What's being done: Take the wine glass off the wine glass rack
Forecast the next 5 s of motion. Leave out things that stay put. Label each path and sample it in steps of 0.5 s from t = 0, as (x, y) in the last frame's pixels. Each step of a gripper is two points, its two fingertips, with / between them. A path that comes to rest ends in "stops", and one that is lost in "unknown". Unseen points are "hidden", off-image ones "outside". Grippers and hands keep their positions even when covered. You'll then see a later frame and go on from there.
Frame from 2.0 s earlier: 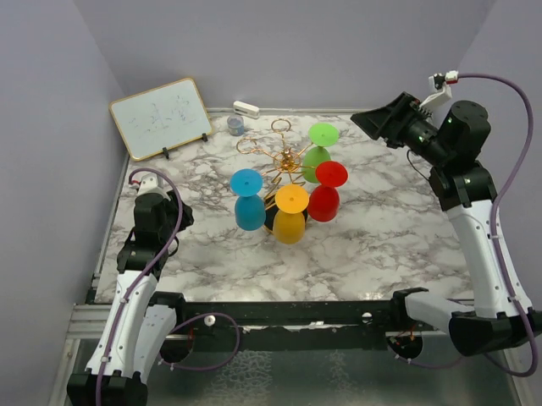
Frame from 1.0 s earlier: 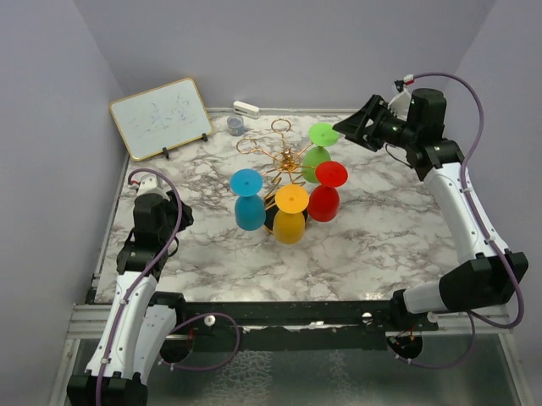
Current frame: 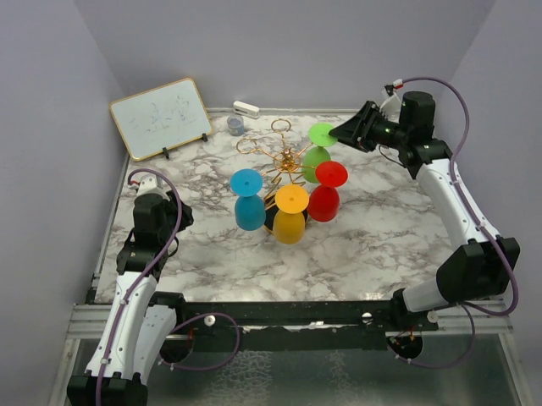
green wine glass: (318, 156) (319, 155) (328, 146) (321, 153) (317, 156) (322, 162) (346, 148) (348, 113) (273, 103) (233, 151) (235, 176)
robot's left gripper: (179, 211)/(189, 207) (179, 211)/(189, 207) (179, 211)/(189, 207) (180, 211)/(189, 207) (180, 211)/(189, 207) (180, 211)/(189, 207) (179, 211)/(189, 207) (179, 211)/(189, 207) (176, 212)/(187, 207) (142, 197)/(159, 184) (172, 236)/(176, 224)
robot's right gripper: (331, 133)/(337, 138) (332, 133)/(334, 135) (333, 129)/(333, 130) (328, 136)/(328, 137) (324, 139)/(324, 139) (329, 149)/(329, 150) (349, 135)/(349, 135) (355, 109)/(356, 109) (266, 118)/(267, 117) (213, 192)/(214, 191) (221, 225)/(222, 223)

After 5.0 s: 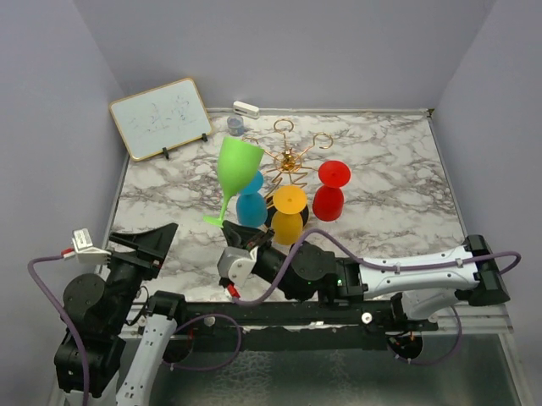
green wine glass: (235, 176) (231, 188) (225, 199) (215, 206) (206, 193) (213, 168) (203, 184) (199, 202) (210, 203) (223, 196) (231, 192)
robot's left gripper: (171, 236)/(176, 223) (198, 242)/(195, 228) (206, 239)/(202, 228) (206, 236)/(206, 236) (192, 220)/(192, 220) (192, 170)/(192, 170) (182, 204)/(182, 204) (171, 220)/(171, 219) (181, 220)/(181, 220) (192, 208)/(193, 208) (199, 200)/(200, 200)
robot's right gripper: (221, 224)/(222, 222) (218, 237)/(219, 236) (212, 248)/(212, 247) (213, 249)/(214, 247) (243, 264)/(250, 252) (284, 275)/(290, 264) (266, 258)/(277, 236) (217, 168)/(242, 141) (252, 75)/(283, 55) (264, 133)/(277, 116) (259, 169)/(267, 155)

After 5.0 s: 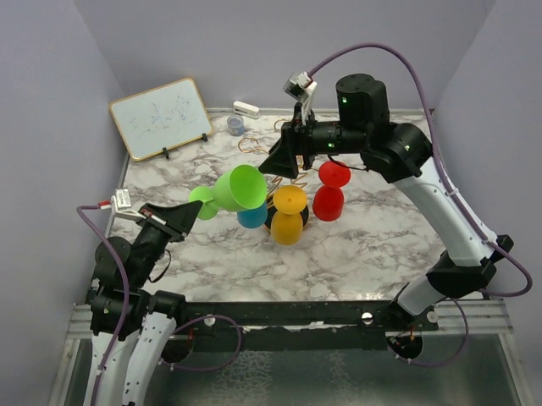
green wine glass: (231, 192) (232, 190) (234, 184) (237, 178) (261, 136) (332, 74) (391, 122) (397, 159) (394, 184) stops
robot's left gripper: (200, 200)/(200, 200) (200, 200)/(200, 200) (203, 194)/(203, 194) (202, 189)/(203, 188) (178, 195)/(194, 187) (165, 205)/(184, 196) (175, 209)/(195, 203) stops
robot's right gripper: (259, 169)/(268, 154) (263, 167)/(271, 152) (258, 170)/(265, 157) (252, 166)/(253, 164) (261, 150)/(262, 149) (373, 45)/(374, 45) (405, 141)/(406, 142) (414, 174)/(416, 175) (404, 183)/(416, 192) (398, 153)/(422, 171) (363, 166)/(373, 173)

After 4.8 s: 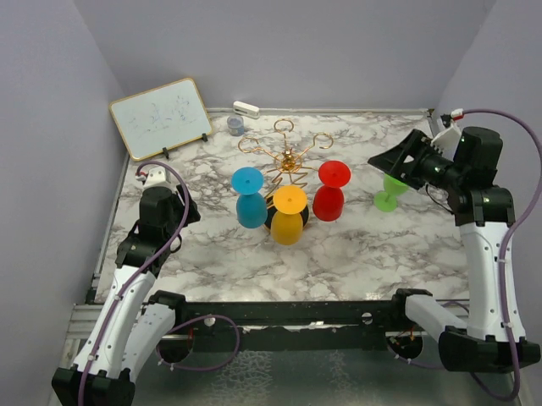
red wine glass: (329, 194) (329, 194) (329, 194) (329, 194) (332, 190) (336, 184) (325, 188) (317, 187) (317, 189) (331, 197) (369, 150)
robot's right gripper: (371, 159)/(386, 169) (358, 170)/(365, 176) (343, 172)/(348, 176) (343, 169)/(345, 171) (343, 169)/(344, 170) (344, 164)/(344, 165) (333, 167)/(334, 167) (323, 166)/(323, 166) (321, 168)/(322, 169) (333, 180)/(334, 180) (364, 152)/(365, 152)

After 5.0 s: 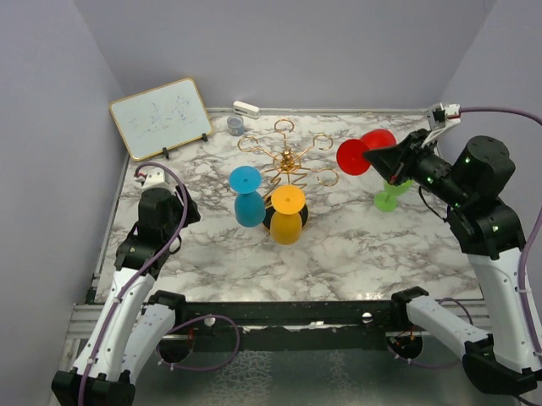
red wine glass: (369, 149) (362, 78) (298, 110) (255, 133) (238, 152) (237, 166) (237, 171) (230, 175) (226, 181) (239, 170) (249, 162)
robot's left gripper: (175, 209)/(194, 203) (193, 189)/(209, 183) (202, 193)/(208, 184) (210, 195)/(205, 184) (216, 201)/(210, 189) (216, 203)/(216, 202) (218, 204)/(218, 204) (207, 202)/(207, 202) (202, 205)/(202, 205) (208, 193)/(208, 193) (213, 177)/(214, 177)
robot's right gripper: (364, 151)/(365, 151) (351, 103)/(352, 102) (281, 154)/(282, 152) (238, 192)/(239, 190) (223, 209)/(224, 207) (226, 214)/(226, 212) (237, 228)/(242, 217) (274, 214)/(287, 196) (315, 113)/(341, 102) (309, 113)/(313, 110) (279, 152)/(287, 140)

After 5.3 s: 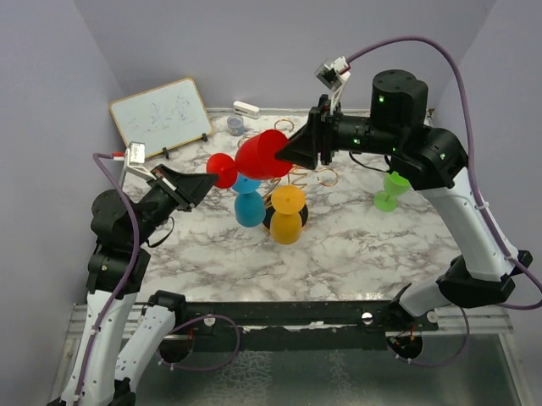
red wine glass: (253, 159) (266, 157) (294, 122) (344, 77) (386, 107) (392, 141) (393, 150) stops
robot's left gripper: (217, 173)/(217, 173) (213, 174)/(220, 172) (192, 179)/(205, 177) (176, 196)/(192, 191) (182, 207)/(197, 202) stops
robot's right gripper: (276, 154)/(282, 146) (285, 149)/(286, 149) (331, 121)/(332, 120) (370, 65)/(372, 65) (412, 118)/(413, 118) (411, 145)/(412, 146) (408, 149)/(413, 151) (410, 115)/(424, 123) (350, 168)/(357, 171) (323, 212)/(327, 215) (302, 209)/(307, 212)

